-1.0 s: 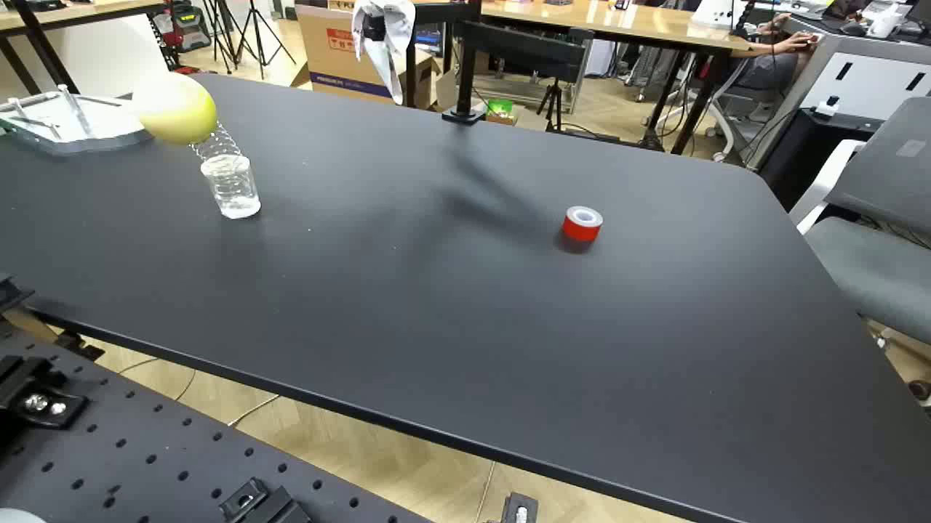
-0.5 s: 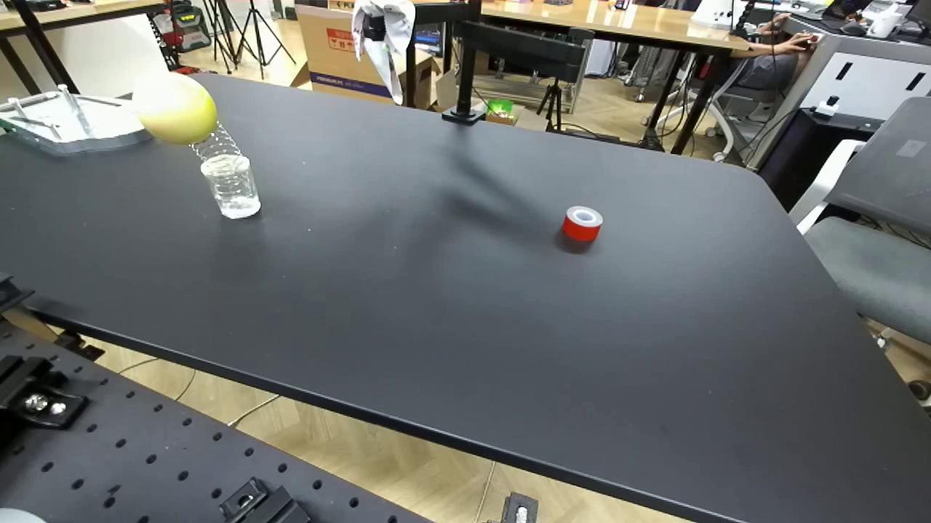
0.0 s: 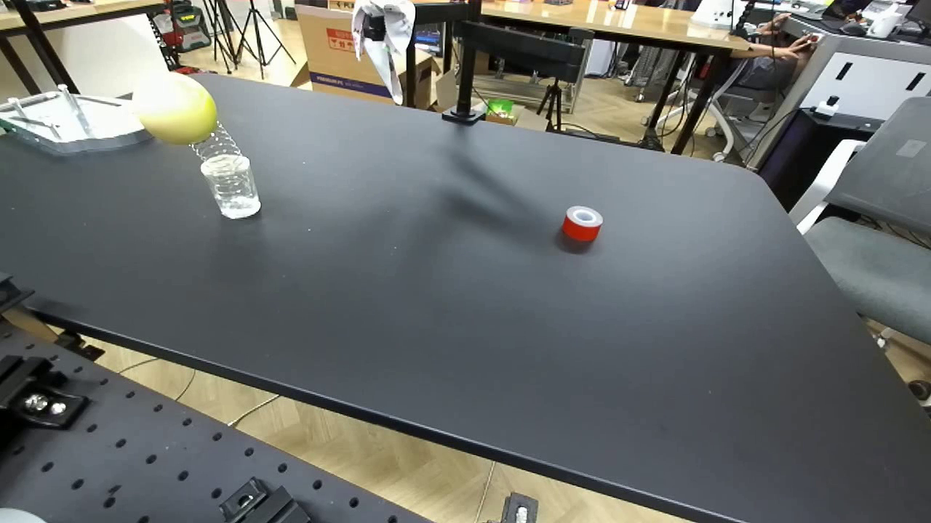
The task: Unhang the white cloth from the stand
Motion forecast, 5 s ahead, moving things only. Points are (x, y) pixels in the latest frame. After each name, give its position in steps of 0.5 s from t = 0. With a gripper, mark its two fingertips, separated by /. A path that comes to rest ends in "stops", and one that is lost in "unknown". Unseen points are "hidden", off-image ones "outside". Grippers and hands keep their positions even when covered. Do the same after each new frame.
white cloth: (383, 39) (383, 39) (383, 39) (383, 39) (383, 39) (383, 39) (380, 33) (380, 24) (402, 51) (426, 81) (449, 110)

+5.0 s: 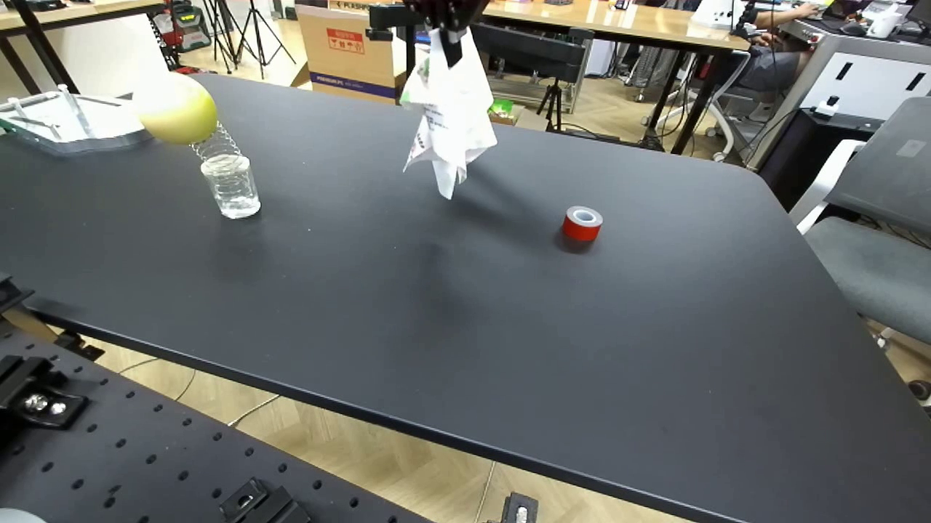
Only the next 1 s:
white cloth: (449, 110) (437, 156) (425, 201)
black robot gripper: (445, 61)/(455, 64) (420, 59)/(455, 66) (394, 56)/(455, 69)

